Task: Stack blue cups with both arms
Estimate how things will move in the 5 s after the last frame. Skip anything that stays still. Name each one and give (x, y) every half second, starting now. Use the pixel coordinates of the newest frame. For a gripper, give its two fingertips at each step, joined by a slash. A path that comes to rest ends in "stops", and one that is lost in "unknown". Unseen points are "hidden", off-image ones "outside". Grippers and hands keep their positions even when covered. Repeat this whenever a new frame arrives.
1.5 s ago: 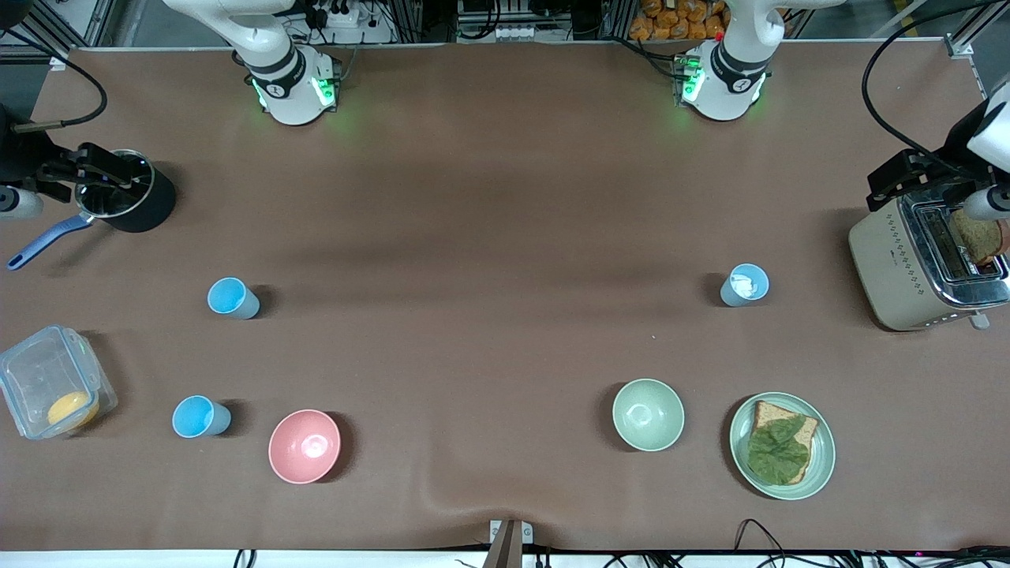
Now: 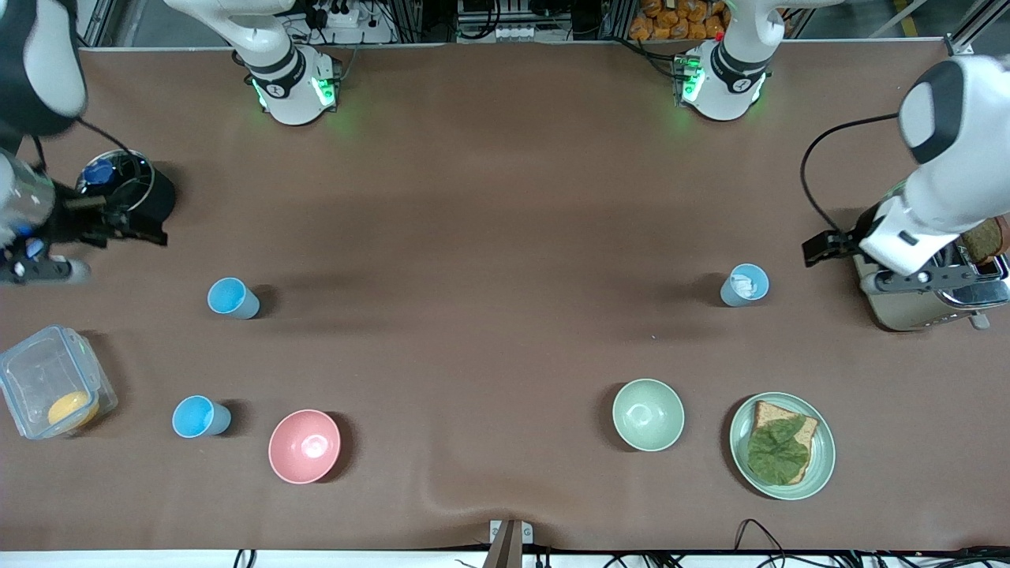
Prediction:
blue cup: (234, 298) (234, 297) (234, 295) (234, 293) (233, 293) (232, 292) (233, 292) (234, 294) (276, 294) (378, 283) (468, 264)
pale blue cup with white contents: (745, 286) (744, 286) (744, 286) (730, 285) (652, 279) (574, 273) (517, 273) (506, 276) stops
robot's left gripper: (810, 262)/(864, 258) (770, 276)/(817, 273) (757, 285)/(797, 281) (757, 287)/(770, 287) (691, 285)/(693, 285) (564, 255)/(565, 255) (525, 275)/(527, 275) (518, 278)/(525, 279) (511, 268)/(552, 271) (605, 272)/(658, 265) (764, 265)/(823, 251)
robot's right gripper: (108, 242)/(163, 240) (159, 300)/(205, 301) (181, 311)/(223, 313) (194, 300)/(235, 302) (187, 301)/(228, 302) (184, 292)/(224, 293) (196, 292)/(229, 292) (219, 292)/(221, 292) (245, 300)/(246, 300) (373, 279)/(375, 279) (465, 263)/(466, 263)

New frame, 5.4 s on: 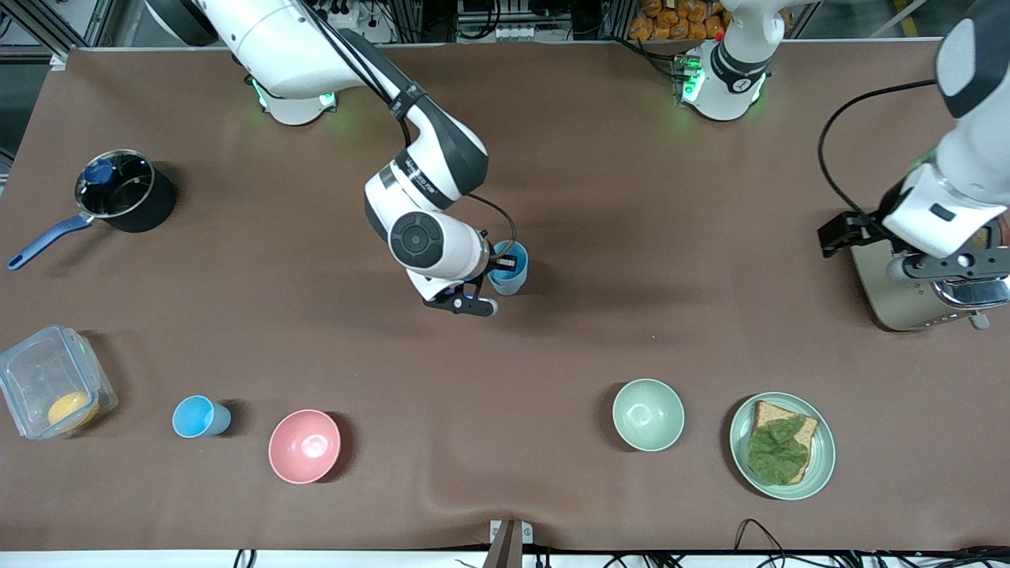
robot's left gripper: (828, 252)/(891, 247) (839, 238)/(904, 234) (852, 210)/(922, 205) (865, 202)/(936, 196) (867, 199)/(938, 192) (867, 198)/(938, 192) (860, 196)/(931, 191) (872, 195)/(943, 188) (875, 196)/(944, 188) (887, 194)/(956, 185) (890, 192)/(960, 183)
robot's right gripper: (495, 263)/(497, 263) (496, 260)/(498, 260) (489, 260)/(491, 260) (465, 272)/(492, 277) (354, 293)/(401, 291) (196, 271)/(251, 261) (101, 228)/(160, 225) (76, 220)/(139, 215) (51, 209)/(117, 205) stops

